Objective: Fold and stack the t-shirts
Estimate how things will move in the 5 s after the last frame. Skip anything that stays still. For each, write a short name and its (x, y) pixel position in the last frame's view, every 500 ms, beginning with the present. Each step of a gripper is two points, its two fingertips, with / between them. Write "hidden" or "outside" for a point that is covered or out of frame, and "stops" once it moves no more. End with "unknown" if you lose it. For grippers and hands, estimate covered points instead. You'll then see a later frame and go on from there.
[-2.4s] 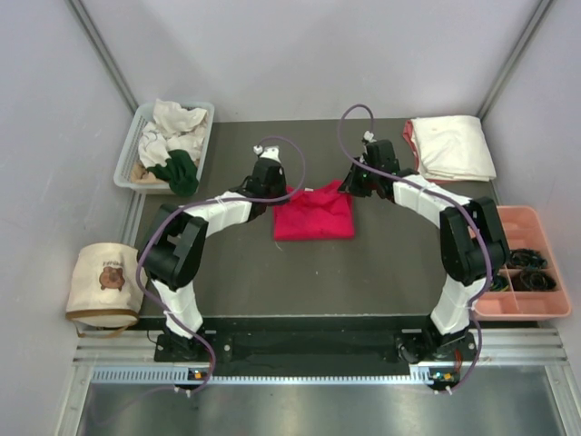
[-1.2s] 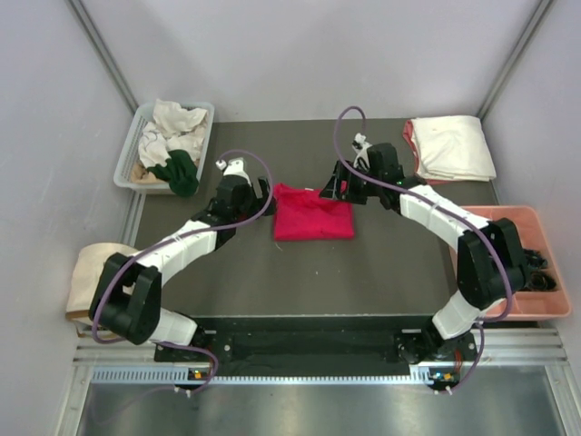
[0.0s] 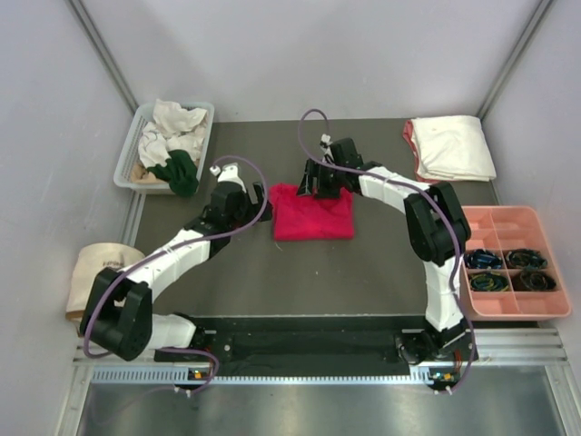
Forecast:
red t-shirt: (313, 213) (313, 213) (313, 213) (313, 213) (313, 213) (313, 211) (312, 211) (312, 211) (308, 210) (302, 208) (297, 201)
robot's left gripper: (244, 212)/(271, 206) (241, 215)/(269, 209) (266, 203)/(292, 199) (294, 216)/(316, 212) (290, 223)/(312, 219) (287, 193)/(312, 192) (304, 171)/(328, 172) (295, 182)/(318, 182) (287, 181)/(309, 180) (279, 196)/(301, 193) (266, 221)/(289, 216)
robot's right gripper: (297, 195)/(313, 197) (303, 176)/(322, 176) (321, 184)/(341, 184) (315, 195)/(333, 197) (324, 190)/(342, 193) (342, 182)/(363, 185) (335, 243)/(355, 246) (320, 247)/(340, 249) (313, 240)/(332, 242) (312, 226)/(332, 229) (317, 202)/(337, 206)

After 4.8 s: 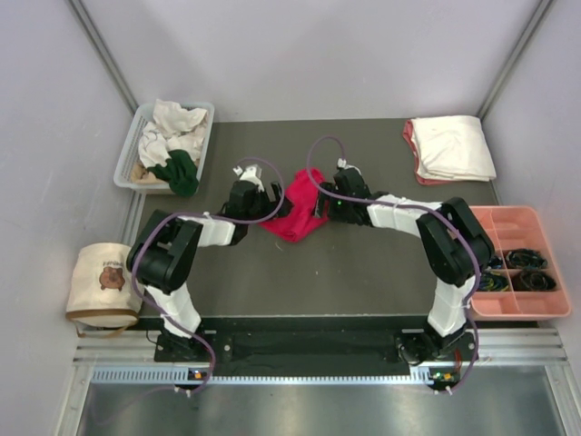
robot's left gripper: (270, 211)/(293, 206) (269, 240)/(294, 236) (256, 237)/(284, 233) (252, 217)/(279, 212) (251, 203)/(277, 197) (252, 195)/(278, 188) (256, 192)/(281, 186) (255, 194)/(280, 188) (253, 199)/(278, 193) stops
robot's right gripper: (314, 214)/(335, 217) (321, 192)/(342, 194) (334, 195)/(357, 197) (328, 185)/(347, 192) (325, 188)/(342, 197) (324, 189)/(340, 197) (316, 192)/(332, 199) (310, 191)/(326, 198) (302, 189)/(318, 195) (294, 195)/(309, 199) (302, 205)/(302, 205)

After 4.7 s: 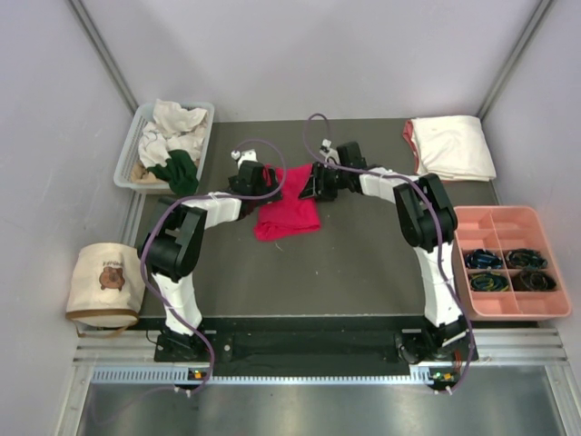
red t-shirt: (288, 203) (286, 204) (330, 183) (369, 169) (403, 156) (419, 135) (435, 117) (445, 125) (446, 130) (409, 130) (410, 127)
robot's left gripper: (253, 200)/(278, 193) (247, 208)/(273, 201) (238, 206)/(266, 199) (236, 221)/(263, 214) (238, 228)/(265, 221) (240, 236)/(267, 229) (241, 235)/(268, 228) (243, 233)/(270, 225) stops
robot's right gripper: (298, 200)/(306, 202) (303, 205)/(303, 205) (342, 182)/(342, 182) (391, 153)/(391, 153) (420, 140)/(421, 140) (433, 118)/(433, 118) (458, 106)/(459, 105) (468, 121)/(469, 120) (455, 120)/(455, 120) (386, 115)/(387, 115) (427, 116)/(427, 115)

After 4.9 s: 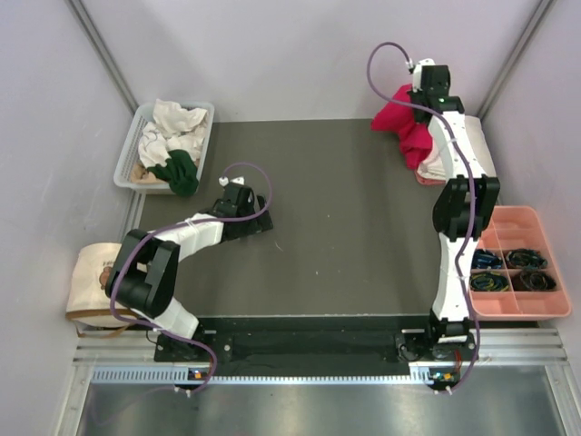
red t-shirt: (408, 125) (427, 135) (430, 137) (414, 129) (405, 138) (396, 148) (407, 141) (422, 137) (433, 134) (438, 133) (448, 136)
robot's left gripper: (245, 233)/(271, 225) (246, 230)/(272, 223) (248, 229)/(274, 221) (249, 230)/(275, 222) (248, 234)/(273, 226) (251, 230)/(276, 221) (252, 228)/(277, 219) stops
robot's right gripper: (422, 115)/(423, 115) (447, 127)/(448, 127) (454, 132)/(455, 132) (414, 111)/(414, 111) (394, 116)/(394, 116) (409, 151)/(409, 151) (421, 134)/(422, 134) (446, 129)/(446, 129) (457, 129)/(458, 129) (461, 127)/(461, 127) (477, 129)/(477, 129)

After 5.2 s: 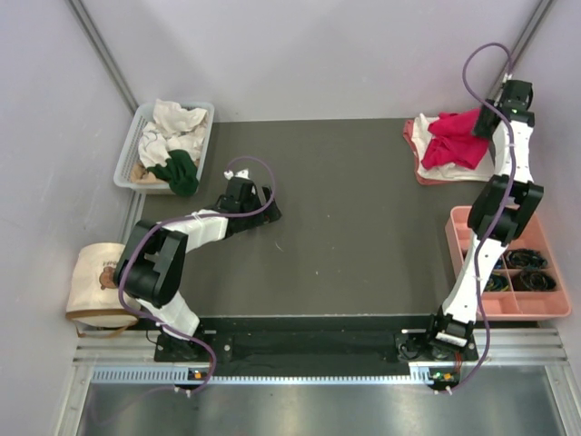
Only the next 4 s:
robot's left gripper: (256, 224)/(280, 215) (257, 223)/(281, 215) (257, 223)/(281, 215) (259, 221)/(283, 213) (260, 221)/(284, 213) (259, 226)/(282, 218) (240, 226)/(266, 218) (219, 235)/(247, 226) (210, 243)/(238, 234)
robot's right gripper: (477, 135)/(491, 139) (458, 125)/(485, 134) (431, 123)/(456, 132) (425, 132)/(449, 140) (421, 147)/(444, 156) (411, 159)/(436, 169) (361, 196)/(391, 196) (365, 238)/(395, 239) (369, 241)/(400, 243)

